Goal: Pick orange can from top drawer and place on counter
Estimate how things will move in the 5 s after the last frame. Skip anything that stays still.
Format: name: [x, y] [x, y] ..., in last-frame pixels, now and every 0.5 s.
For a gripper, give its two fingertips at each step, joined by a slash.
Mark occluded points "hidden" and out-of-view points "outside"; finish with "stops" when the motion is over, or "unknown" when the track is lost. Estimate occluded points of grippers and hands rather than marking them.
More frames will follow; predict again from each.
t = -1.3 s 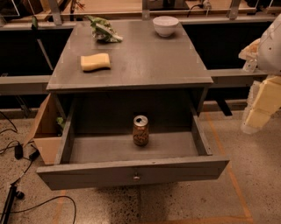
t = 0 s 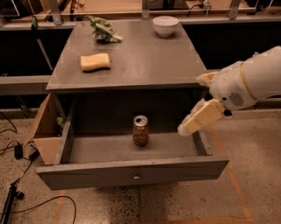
orange can: [140, 130] [140, 130] [140, 130] [140, 130] [140, 130] [140, 130] [141, 130] [141, 130] [150, 126] [165, 107] [173, 87]
robot gripper with yellow fingers: [181, 132]/[198, 79] [156, 129]/[178, 84] [144, 120]/[172, 78] [143, 134]/[167, 94] [143, 147]/[161, 109] [137, 146]/[155, 111] [133, 142]/[150, 113] [131, 136]/[144, 116] [138, 128]/[151, 113] [151, 108]/[165, 92] [159, 86]/[174, 70]

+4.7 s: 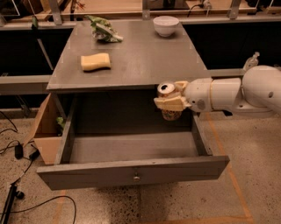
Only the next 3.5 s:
orange can: [169, 101] [171, 82] [165, 65] [159, 60] [154, 56] stops
robot gripper with yellow fingers: [155, 101]/[170, 85] [157, 80]/[172, 65] [153, 63]/[167, 50] [148, 56]/[161, 46] [144, 53]/[156, 44] [142, 56]/[157, 45] [149, 60]/[171, 43] [160, 65]/[191, 40]

